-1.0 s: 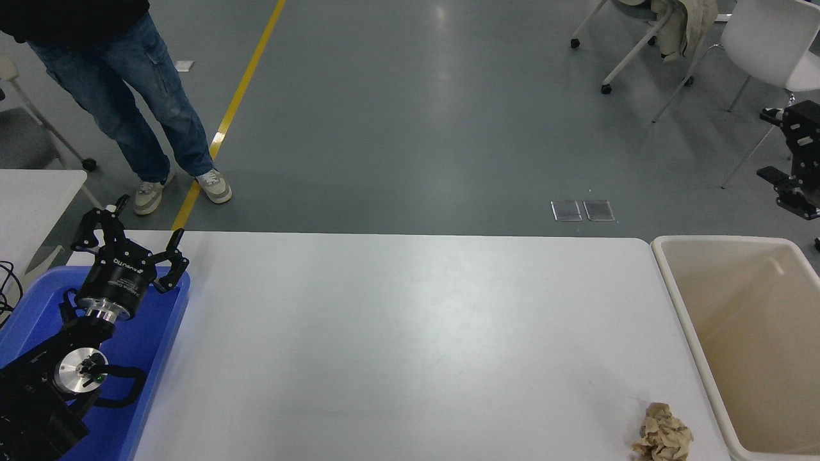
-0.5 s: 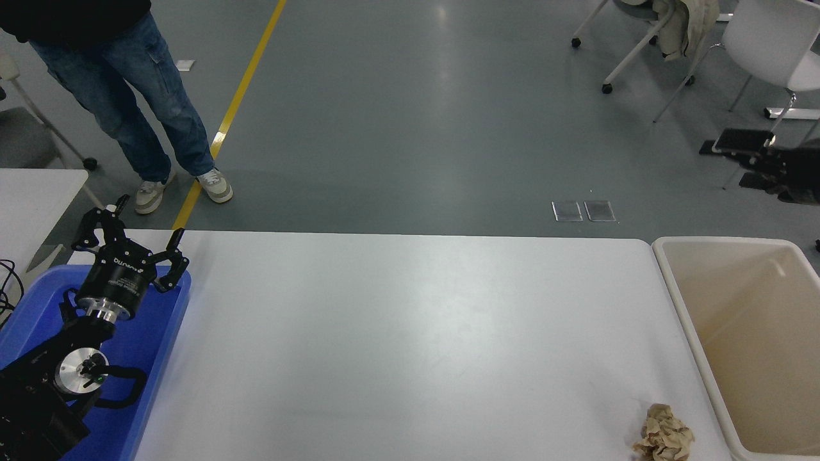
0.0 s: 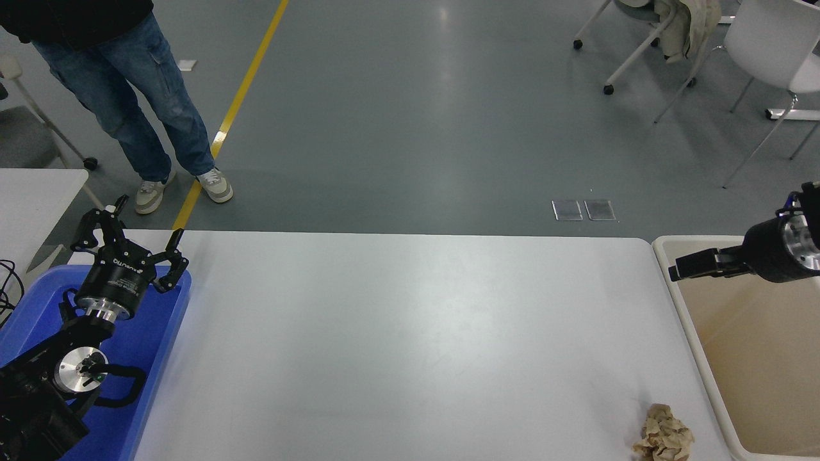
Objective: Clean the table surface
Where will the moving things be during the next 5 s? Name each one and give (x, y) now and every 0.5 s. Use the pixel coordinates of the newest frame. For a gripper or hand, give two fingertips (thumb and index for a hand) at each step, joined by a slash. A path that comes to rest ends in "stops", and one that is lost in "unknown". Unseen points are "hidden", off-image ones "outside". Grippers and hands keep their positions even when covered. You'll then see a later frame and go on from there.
crumpled brown paper: (662, 434) (662, 434) (662, 434) (662, 434) (662, 434) (662, 435) (661, 419) (619, 319) (601, 190) (669, 136) (758, 116)
right gripper: (676, 270)/(671, 273) (706, 387)/(701, 393) (682, 427)/(677, 434) (663, 445)/(655, 453) (650, 441)/(642, 448) (650, 448)/(643, 453) (651, 419)/(646, 423) (606, 321)/(603, 321) (588, 194)/(585, 190) (661, 137)/(658, 131) (746, 104)/(742, 97)

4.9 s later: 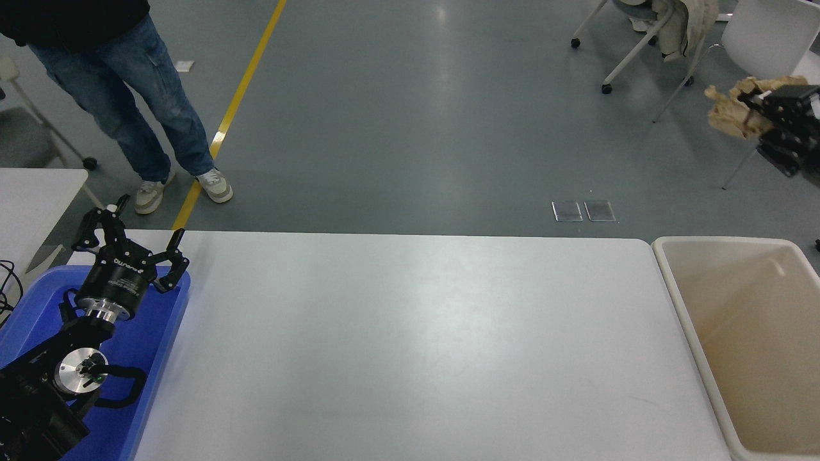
crumpled brown paper: (747, 106) (810, 161) hidden (796, 310) (771, 356) (761, 361) (748, 362) hidden hidden hidden hidden
right gripper: (746, 104)/(742, 97) outside outside outside (763, 350)/(763, 340) (757, 354)/(754, 342) (762, 345)/(755, 333) (778, 327)/(770, 315) outside (802, 109)/(815, 74) (694, 106)/(752, 52)
left hand: outside outside outside outside outside outside (18, 66)/(5, 75) (31, 71)/(19, 83) (46, 68)/(33, 79) outside outside
right hand: outside outside outside outside outside outside outside outside outside (129, 41)/(127, 60) (103, 40)/(113, 48)

